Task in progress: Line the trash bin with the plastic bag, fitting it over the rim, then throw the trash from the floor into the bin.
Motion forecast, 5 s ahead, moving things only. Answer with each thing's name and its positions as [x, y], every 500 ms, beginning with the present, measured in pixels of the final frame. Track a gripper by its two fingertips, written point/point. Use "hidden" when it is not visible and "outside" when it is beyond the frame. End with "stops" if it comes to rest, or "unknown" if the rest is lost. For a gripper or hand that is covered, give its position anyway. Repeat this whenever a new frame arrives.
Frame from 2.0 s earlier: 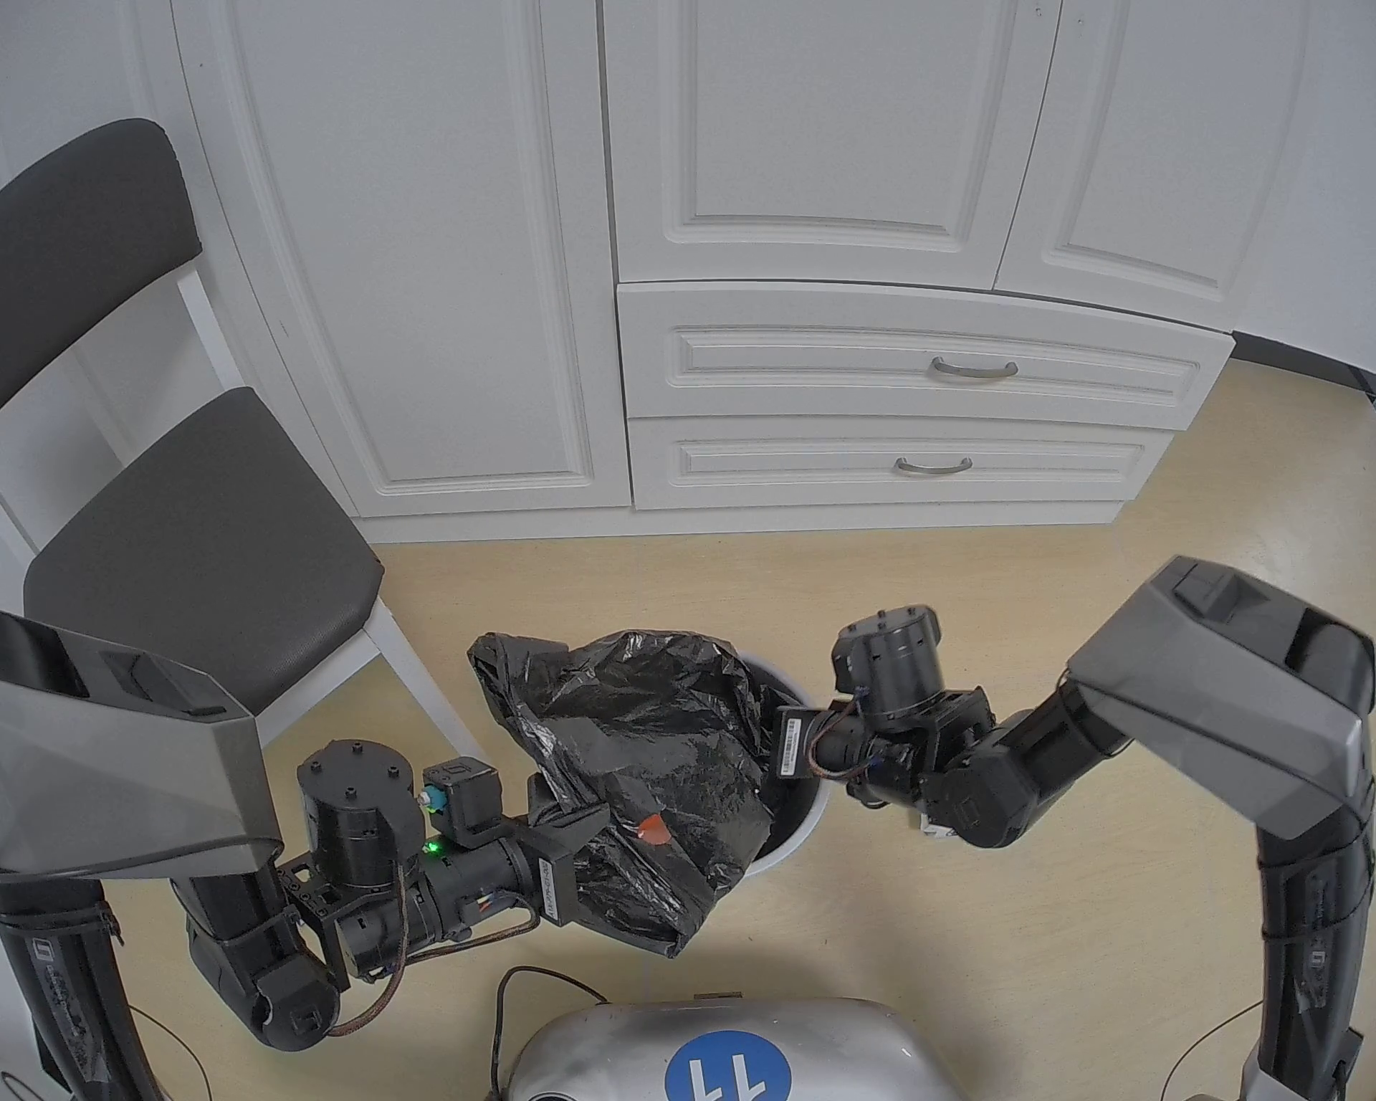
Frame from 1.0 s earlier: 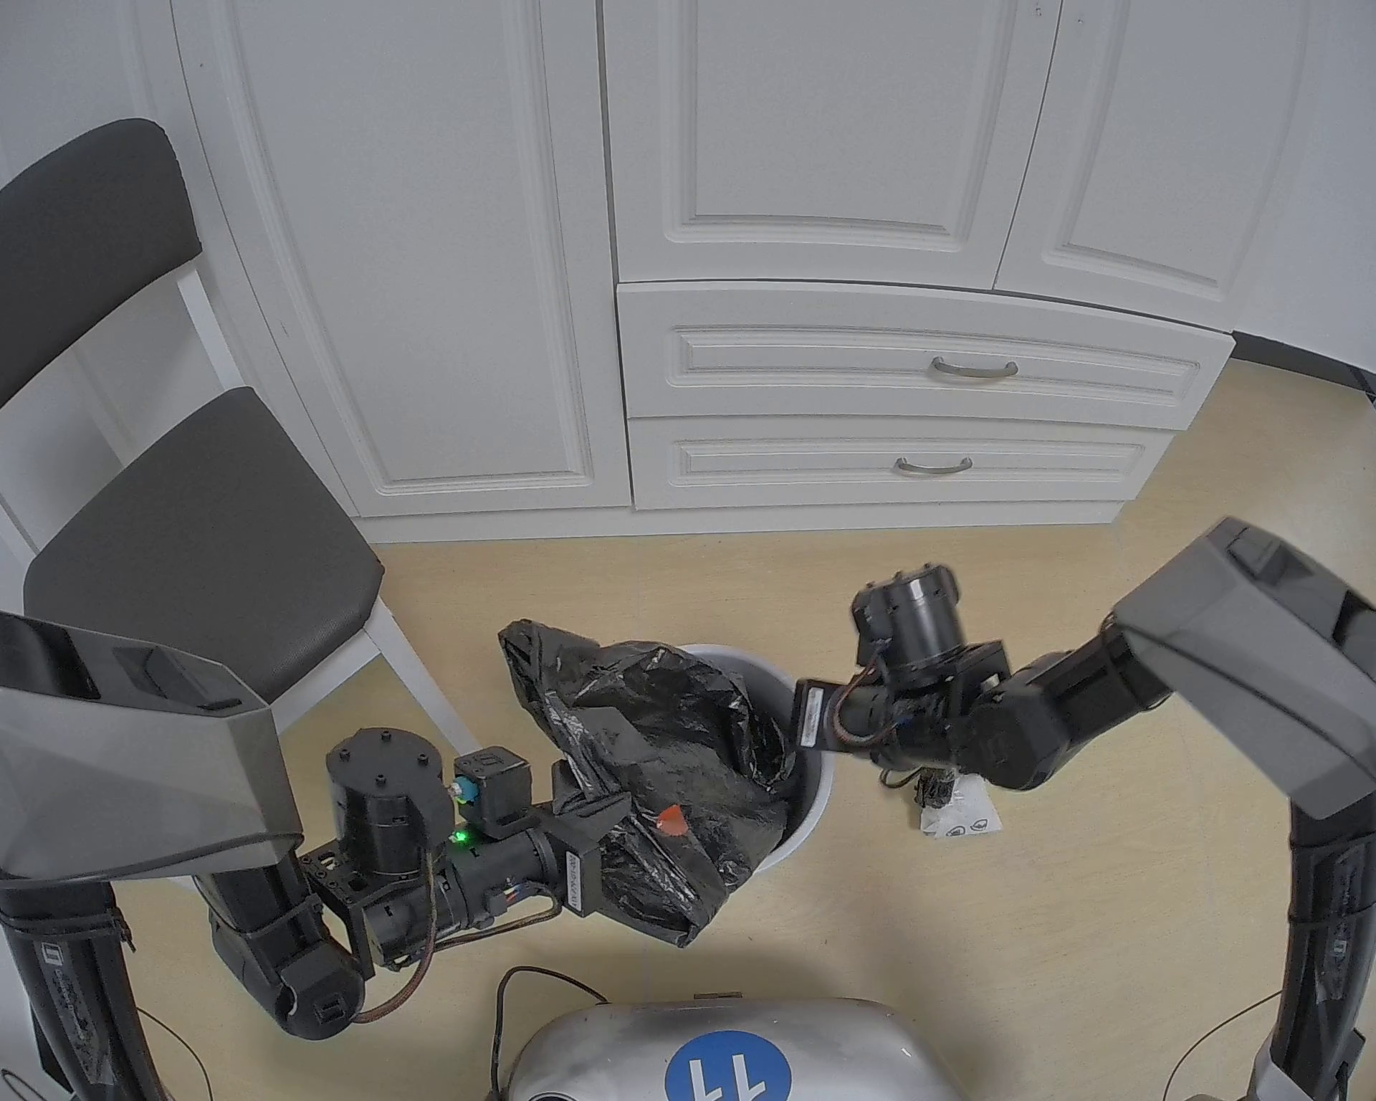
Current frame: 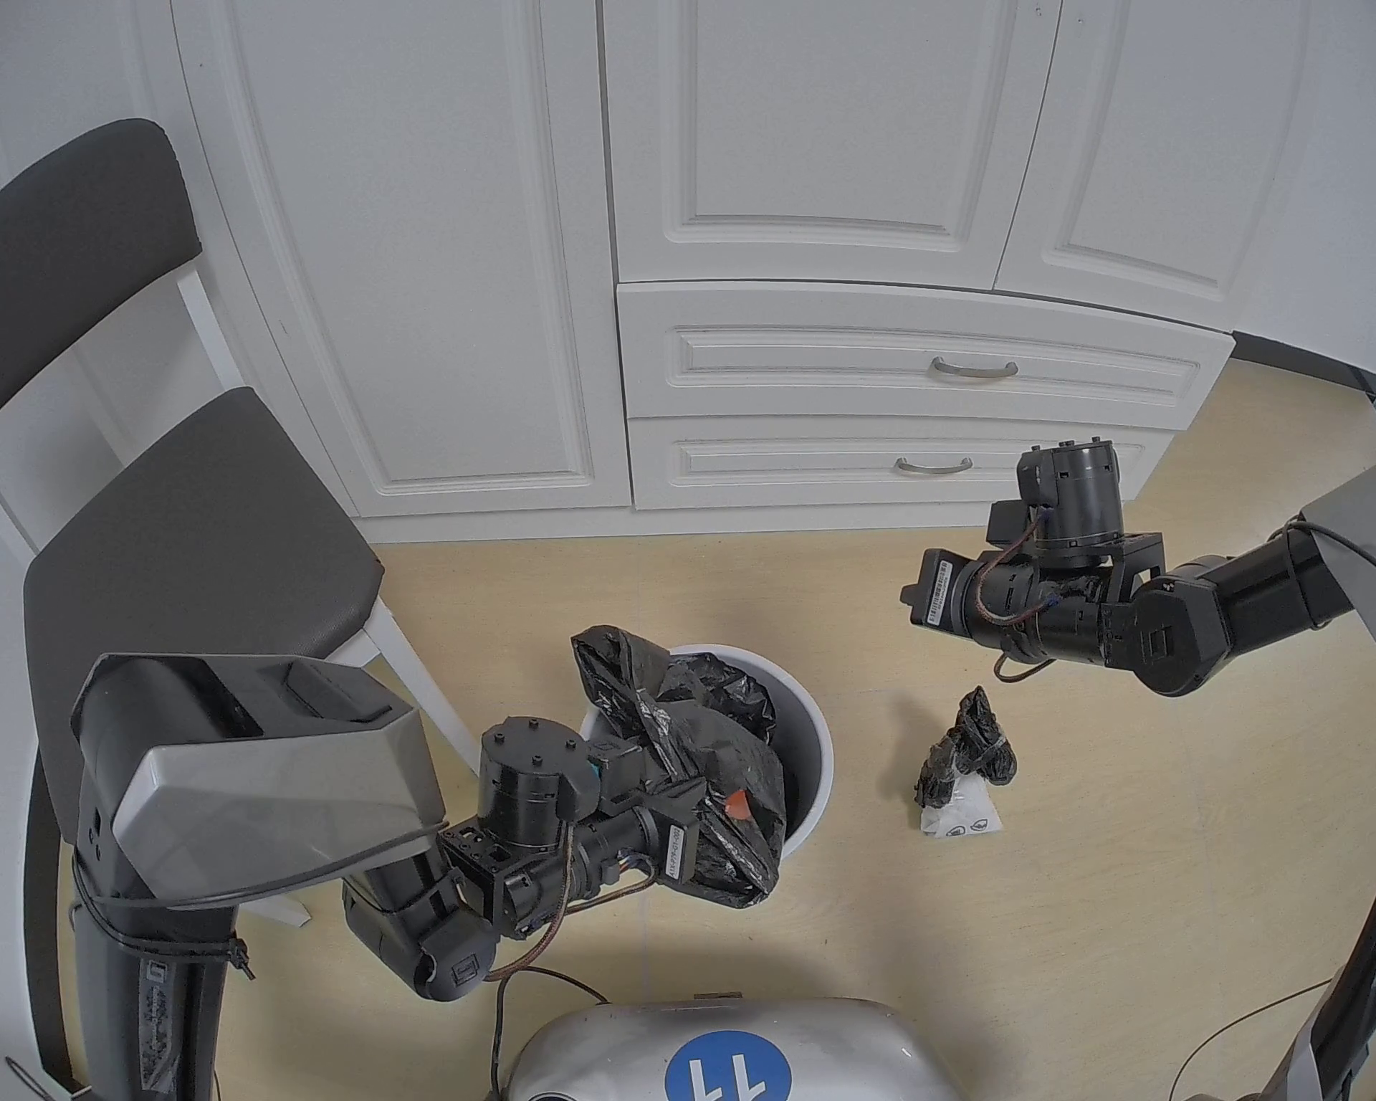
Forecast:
black plastic bag: [688, 755] [687, 751] [686, 748] [686, 748] [686, 747] [686, 744] [688, 742] [691, 742] [700, 743] [747, 754] [760, 780]
robot's left gripper: [696, 780]/[701, 783] [686, 777]/[759, 811] [587, 788]/[696, 840] [502, 748]/[612, 790] [516, 760]/[621, 798] [518, 767]/[621, 804] [517, 764]/[621, 803] [517, 764]/[622, 803] [517, 766]/[621, 805] [511, 763]/[617, 801] [546, 779]/[654, 822]
robot's right gripper: [906, 597]/[910, 599] [914, 596]/[919, 597] [873, 616]/[878, 616] [741, 693]/[747, 693] [691, 716]/[697, 716] [681, 744]/[687, 743] [646, 727]/[753, 715] [685, 716]/[800, 698] [760, 719]/[774, 716] [869, 765]/[874, 763] [861, 817]/[867, 815]

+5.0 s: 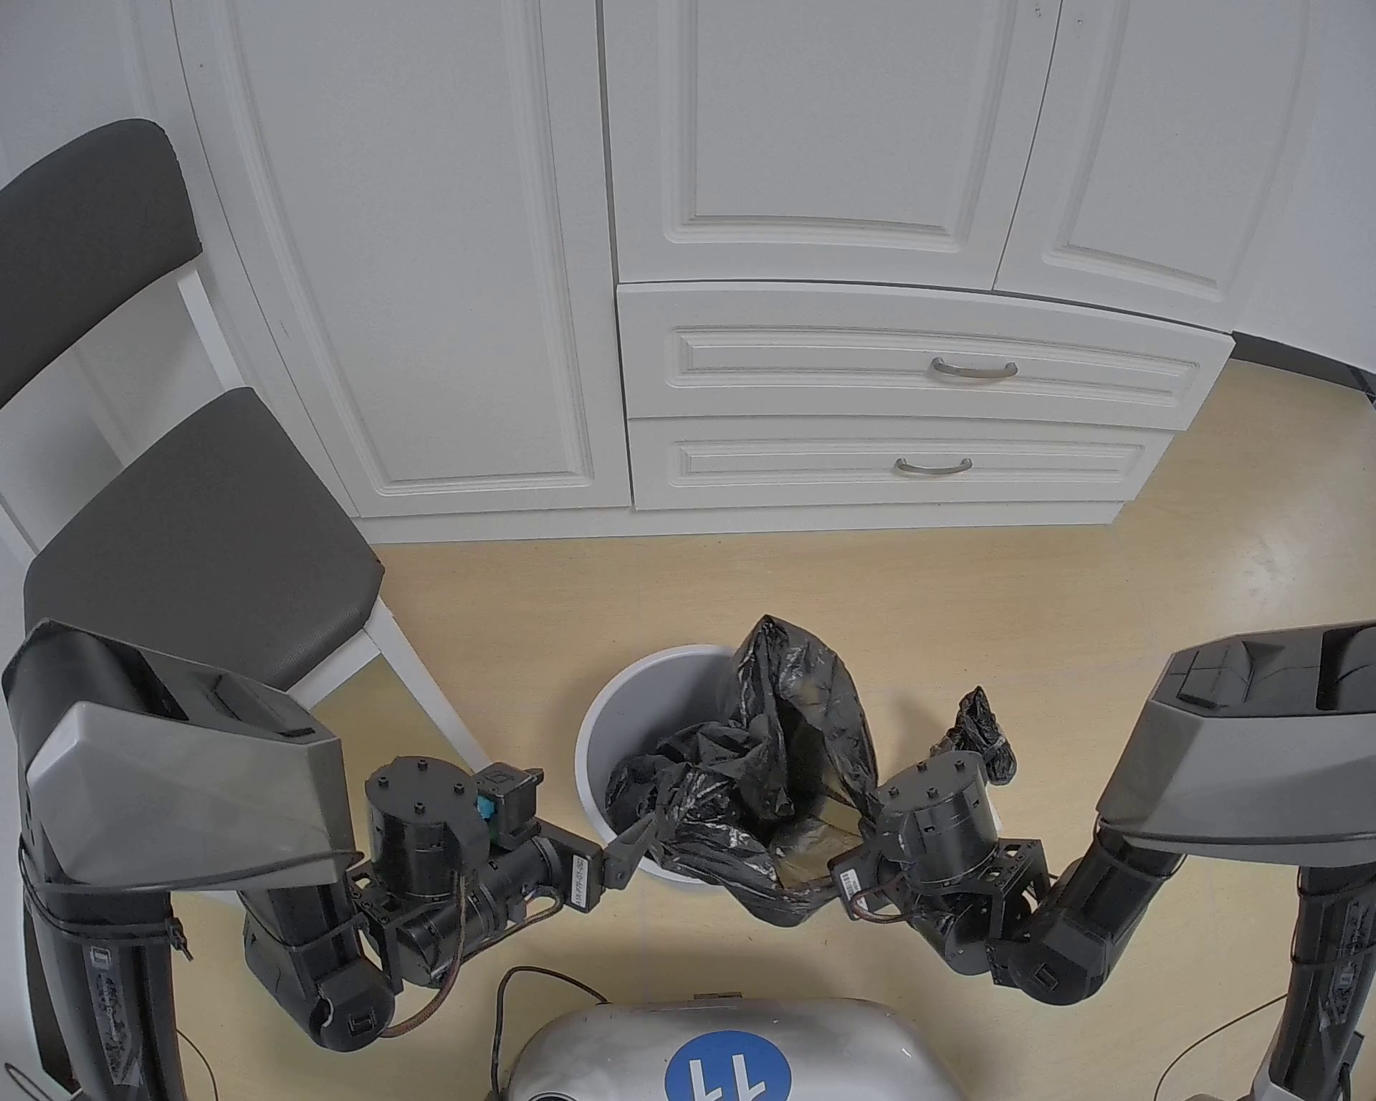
black plastic bag: [761, 781] [740, 768] [745, 766] [749, 771] [747, 813] [740, 831] [742, 828] [744, 826] [732, 829] [725, 827] [719, 826]
robot's left gripper: [541, 776]/[649, 819] [600, 769]/[707, 804] [621, 750]/[633, 752] [592, 759]/[598, 761] [583, 854]/[588, 857] [577, 854]/[583, 856] [579, 843]/[585, 845] [581, 841]/[587, 844] [565, 821]/[571, 823] [538, 796]/[544, 797] [519, 780]/[525, 781]
robot's right gripper: [867, 821]/[872, 819] [828, 810]/[833, 808] [838, 806]/[843, 803] [885, 814]/[890, 811] [876, 894]/[880, 890] [841, 920]/[925, 847] [853, 805]/[959, 728] [790, 749]/[891, 705] [883, 742]/[888, 739] [945, 804]/[949, 800] [951, 840]/[957, 834]

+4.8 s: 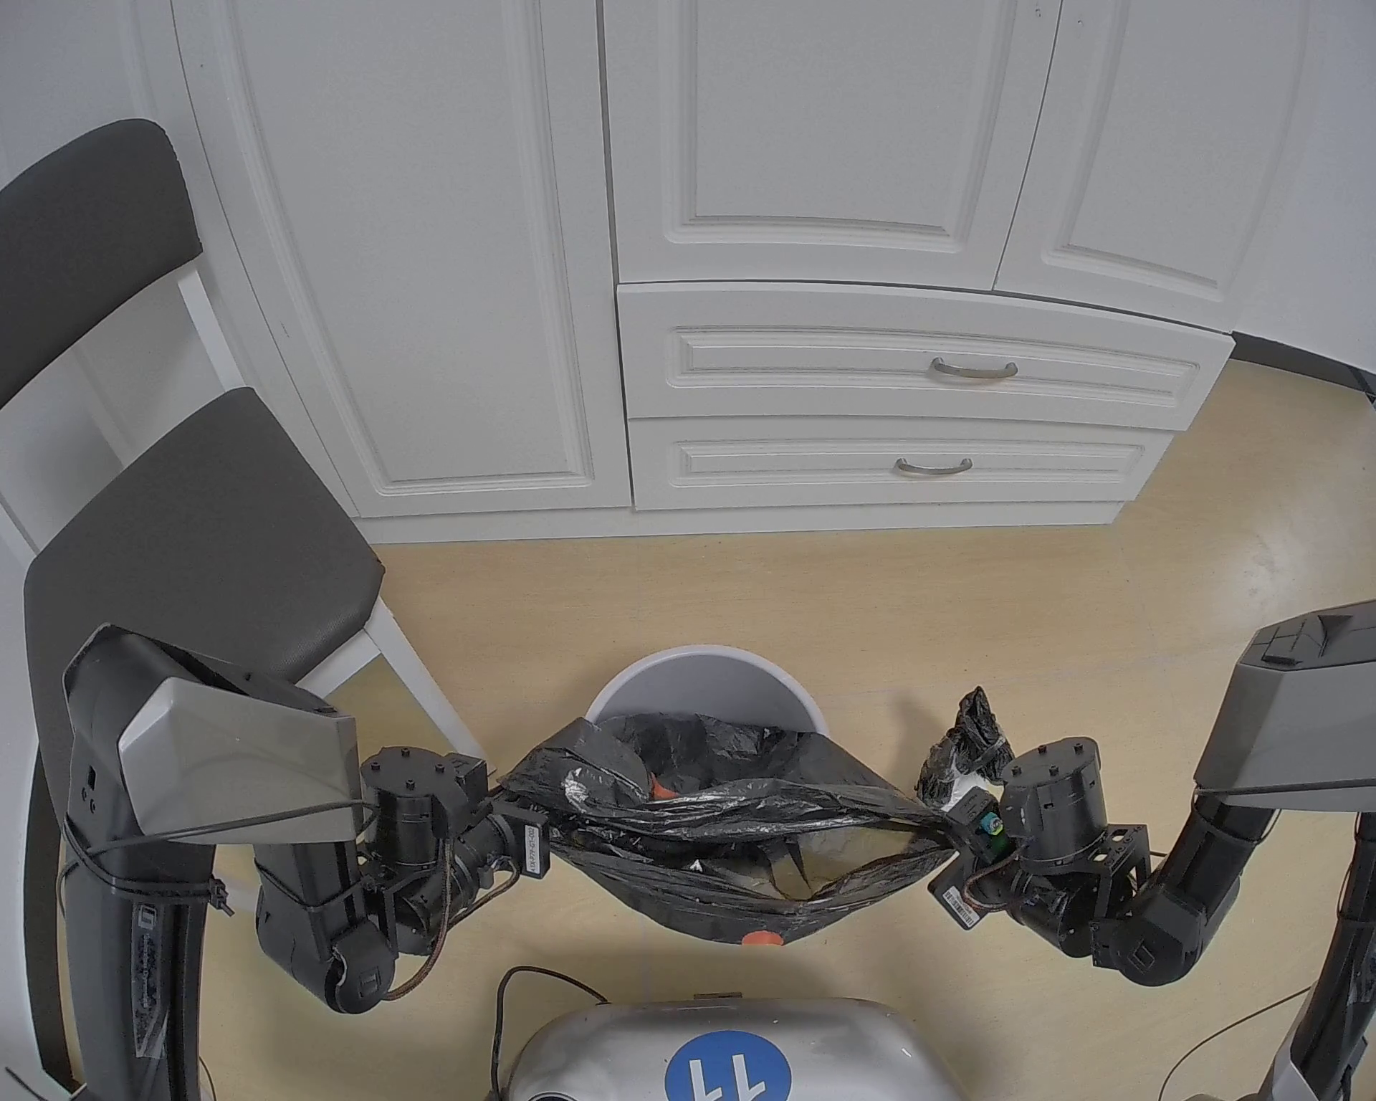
robot's left gripper: [523, 784]/[529, 785] [521, 781]/[526, 782] [531, 780]/[536, 782] [533, 774]/[539, 775] [513, 768]/[541, 774] [475, 757]/[577, 778] [476, 759]/[578, 780] [474, 759]/[575, 779] [471, 758]/[572, 778] stops
robot's right gripper: [955, 829]/[959, 825] [908, 873]/[985, 793] [875, 802]/[973, 702] [697, 823]/[782, 726] [673, 847]/[747, 750] [683, 828]/[757, 724] [691, 831]/[763, 732] [691, 767]/[774, 665] [661, 835]/[725, 708] [715, 823]/[771, 708] [747, 777]/[771, 734]

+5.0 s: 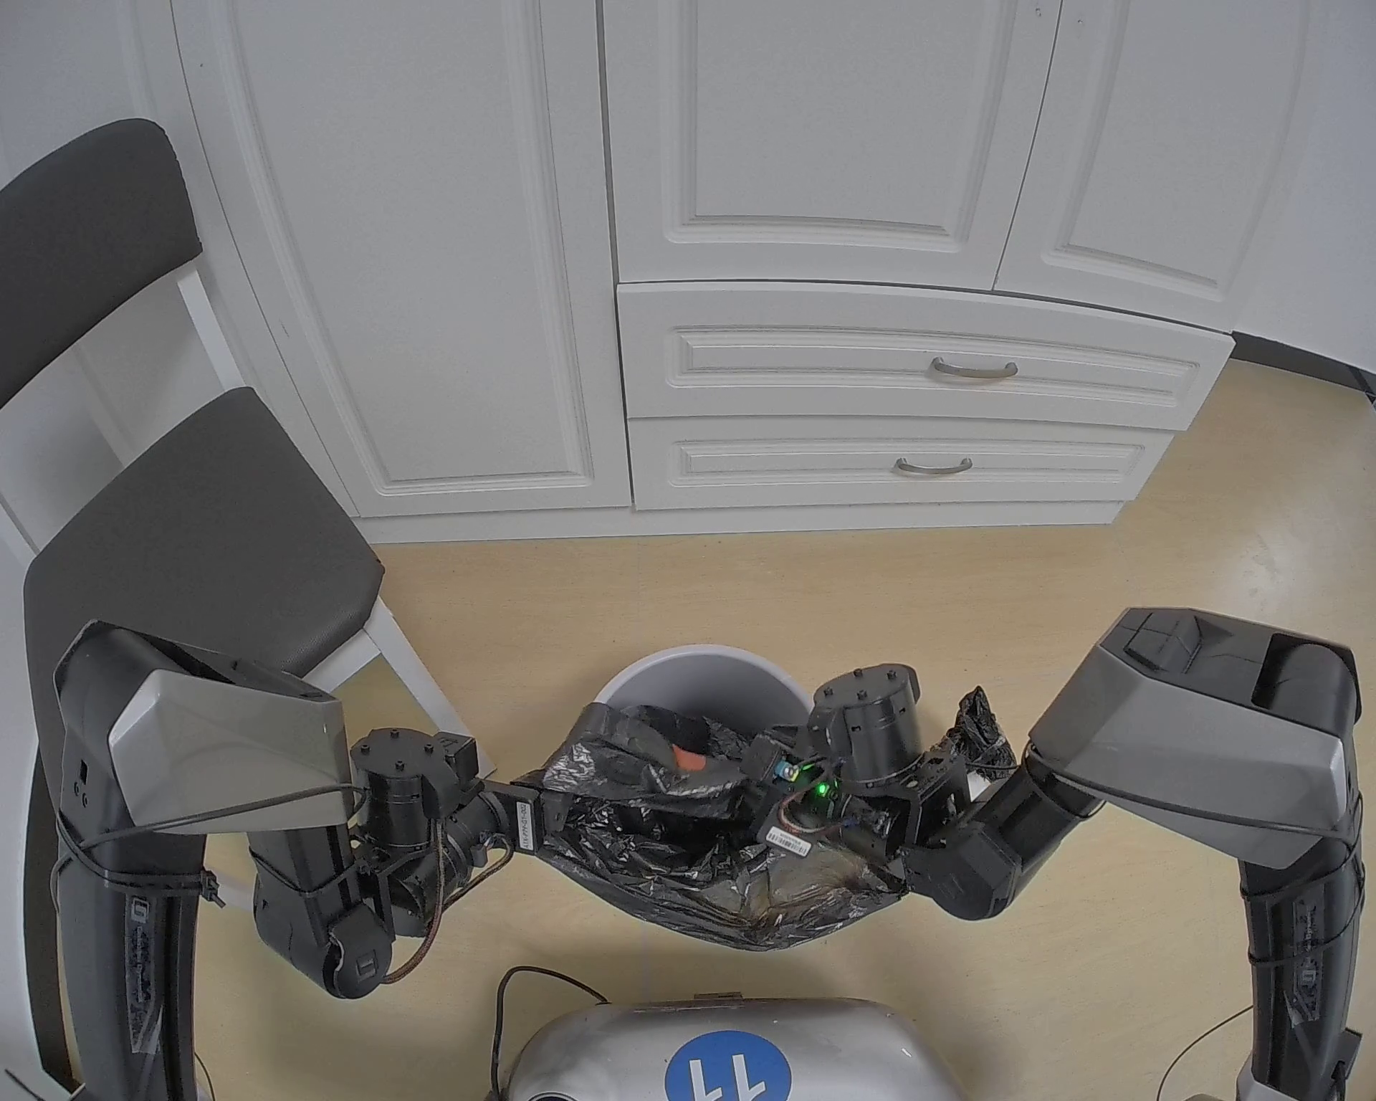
black plastic bag: [718, 824] [727, 759] [726, 749] [725, 740] [726, 740] [727, 740] [727, 740] [720, 744] [714, 749] stops
robot's left gripper: [468, 751]/[569, 770] [468, 746]/[569, 763] [468, 741]/[569, 757] [467, 735]/[569, 751] [511, 688]/[611, 707] [499, 725]/[599, 759] [570, 642]/[669, 670] [527, 622]/[621, 638] [525, 631]/[616, 644] [503, 645]/[594, 659] [505, 678]/[607, 703]
robot's right gripper: [747, 777]/[771, 734] [770, 606]/[774, 603] [728, 579]/[779, 560] [729, 602]/[832, 564] [821, 682]/[930, 657] [834, 686]/[936, 673] [832, 685]/[928, 680] [834, 665]/[926, 669] [839, 662]/[925, 674] [853, 678]/[938, 688] [785, 689]/[887, 684]

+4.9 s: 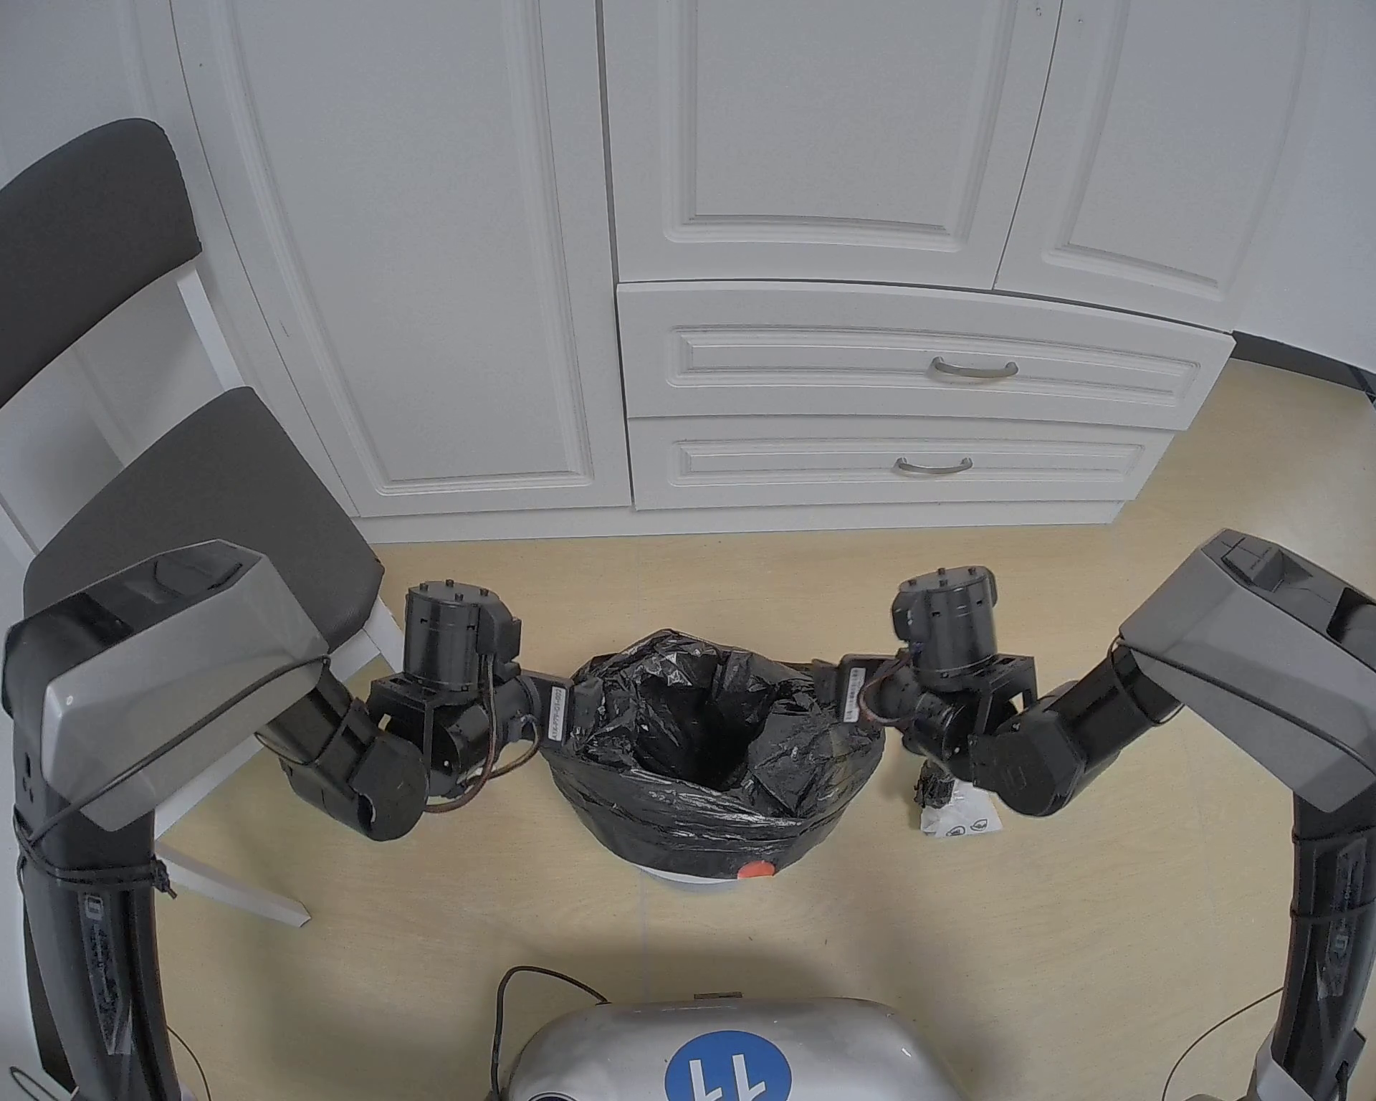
robot's left gripper: [495, 663]/[595, 683] [522, 743]/[625, 778] [503, 824]/[604, 870] [499, 780]/[602, 819] [493, 759]/[593, 791] [460, 774]/[553, 799] [455, 766]/[546, 788] [460, 737]/[559, 762] [451, 701]/[562, 730] [452, 698]/[567, 735] [470, 720]/[584, 761]
robot's right gripper: [819, 666]/[918, 668] [734, 782]/[836, 759] [732, 884]/[830, 836] [722, 900]/[817, 857] [674, 897]/[771, 879] [644, 896]/[747, 873] [657, 840]/[765, 821] [754, 770]/[861, 753] [796, 770]/[902, 744] [845, 746]/[948, 718] [874, 740]/[975, 708]

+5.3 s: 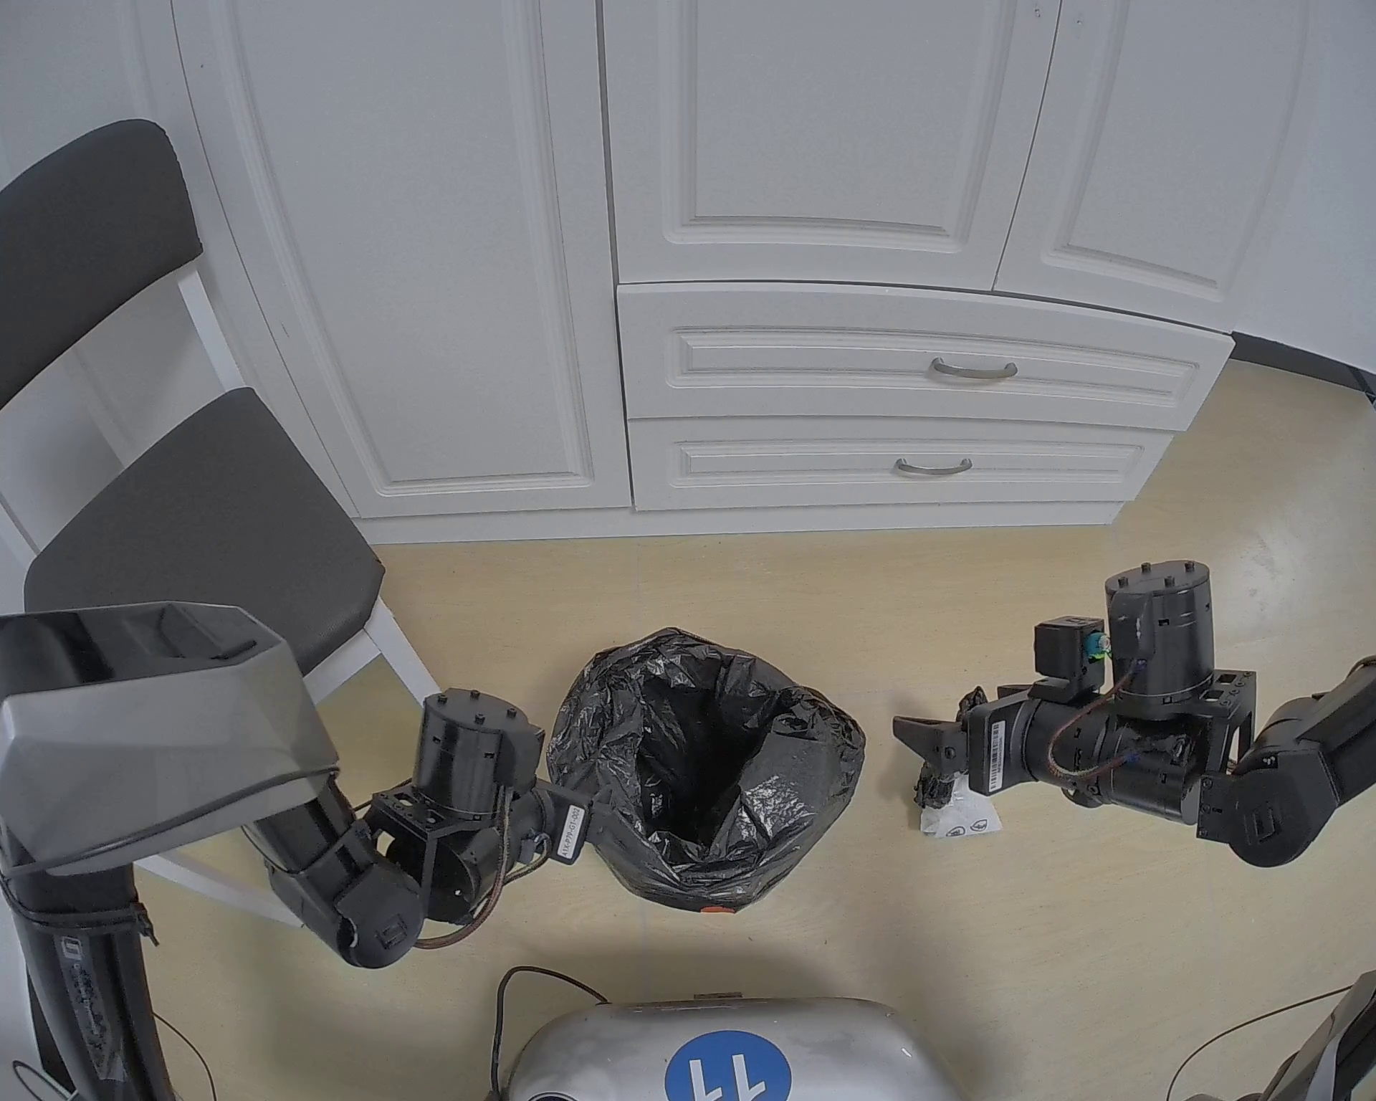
robot's left gripper: [498, 749]/[605, 789] [463, 765]/[563, 799] [452, 762]/[552, 792] [498, 717]/[605, 752] [482, 729]/[584, 760] [484, 726]/[588, 757] [510, 753]/[611, 787] [482, 785]/[580, 817] [489, 798]/[583, 819] [487, 807]/[578, 827] [467, 725]/[560, 746]
robot's right gripper: [900, 724]/[999, 694] [931, 701]/[1028, 673] [932, 701]/[1029, 674] [926, 710]/[1023, 680] [923, 719]/[1020, 686] [924, 724]/[1021, 690] [923, 731]/[1019, 696] [922, 739]/[1017, 703] [921, 740]/[1017, 705] [891, 721]/[987, 691] [863, 735]/[957, 711]

